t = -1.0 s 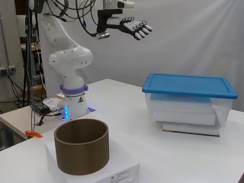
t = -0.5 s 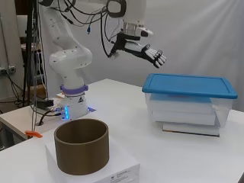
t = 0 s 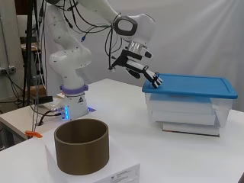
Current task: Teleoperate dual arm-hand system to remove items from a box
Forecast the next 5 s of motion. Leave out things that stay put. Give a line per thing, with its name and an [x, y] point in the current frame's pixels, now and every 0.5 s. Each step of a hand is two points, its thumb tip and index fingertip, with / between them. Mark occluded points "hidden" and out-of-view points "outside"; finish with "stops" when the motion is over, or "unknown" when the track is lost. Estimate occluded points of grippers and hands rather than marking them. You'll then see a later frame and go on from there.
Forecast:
blue plastic lid: [189, 85] [189, 85] [189, 85] [206, 77] hidden hidden hidden hidden hidden hidden hidden
clear plastic bin: [189, 103] [189, 103] [188, 103] [201, 95] [197, 100] [196, 101] stops
red snack packet: hidden hidden hidden [191, 83] [203, 88] [208, 89] [208, 89] [203, 89] [185, 64] [153, 56] [116, 72]
five-fingered robot hand: [139, 77]/[162, 82] [139, 92]/[159, 81] [141, 91]/[157, 83] [160, 69]/[175, 58] [165, 56]/[182, 52] [182, 60]/[207, 62] [187, 74]/[218, 78] [190, 83]/[212, 86] [179, 60]/[194, 62] [150, 53]/[162, 52] [119, 68]/[128, 66]

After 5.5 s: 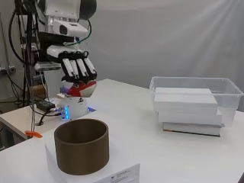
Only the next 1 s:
red snack packet: [79, 88] [83, 146] [83, 146]
five-fingered robot hand: [87, 84]/[94, 79] [106, 92]/[110, 112] [132, 58]/[152, 58]

